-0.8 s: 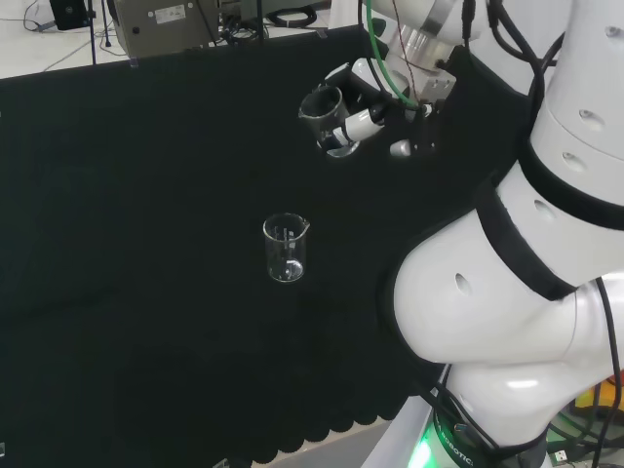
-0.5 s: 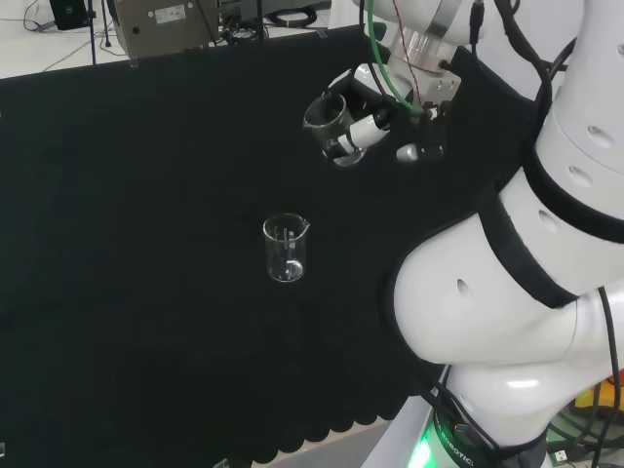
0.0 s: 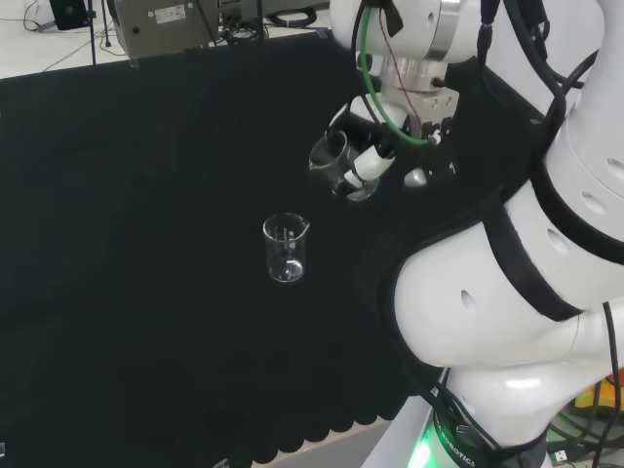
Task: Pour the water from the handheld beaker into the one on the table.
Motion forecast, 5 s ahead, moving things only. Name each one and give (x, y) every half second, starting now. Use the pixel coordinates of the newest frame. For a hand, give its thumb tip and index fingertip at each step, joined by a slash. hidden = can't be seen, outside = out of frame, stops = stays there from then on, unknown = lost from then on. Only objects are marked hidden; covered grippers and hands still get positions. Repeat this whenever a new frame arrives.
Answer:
clear glass beaker: (343, 167) (342, 185) (332, 192) (325, 197) (321, 199) (320, 198) (319, 198) (317, 198) (312, 194) (302, 181) (300, 175)
black and white robot hand: (338, 190)/(330, 136) (338, 210)/(326, 156) (329, 216)/(313, 166) (322, 222)/(302, 174) (318, 224)/(294, 176) (316, 225)/(294, 178) (314, 225)/(293, 178) (312, 225)/(290, 178) (308, 222)/(285, 175) (298, 210)/(276, 163) (301, 205)/(276, 159)

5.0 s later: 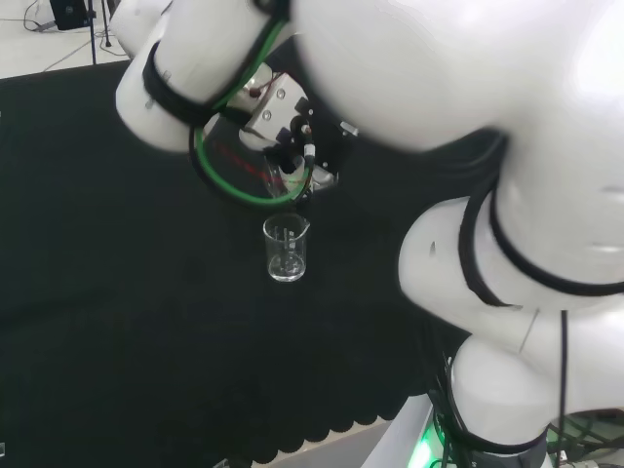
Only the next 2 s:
clear glass beaker: (300, 175) (309, 190) (314, 195) (316, 187) (317, 183)
black and white robot hand: (301, 205)/(276, 159) (310, 218)/(289, 171) (315, 222)/(298, 173) (314, 215)/(301, 164) (315, 212)/(304, 159)

